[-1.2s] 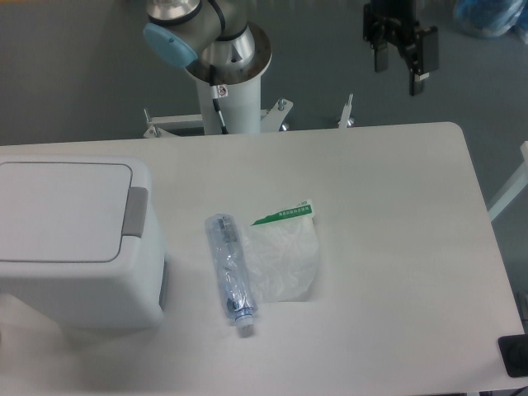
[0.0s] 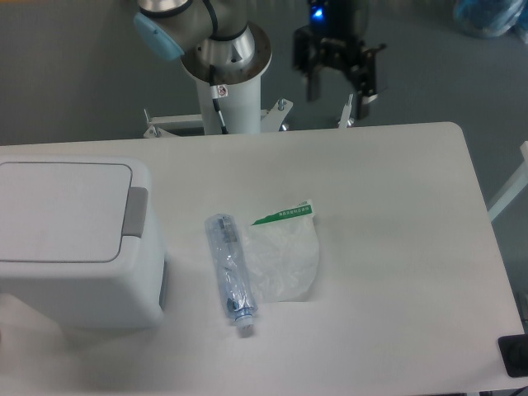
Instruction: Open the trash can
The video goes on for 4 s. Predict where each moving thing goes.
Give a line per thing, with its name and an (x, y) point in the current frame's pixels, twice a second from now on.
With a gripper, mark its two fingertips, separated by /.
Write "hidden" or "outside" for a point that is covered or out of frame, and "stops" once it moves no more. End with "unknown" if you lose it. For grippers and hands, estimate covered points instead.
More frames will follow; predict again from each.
gripper: (356, 117)/(312, 101) (296, 149)/(239, 136) (261, 180)/(198, 169) (221, 215)/(155, 203) (205, 229)/(141, 215) (200, 231)/(137, 218) stops

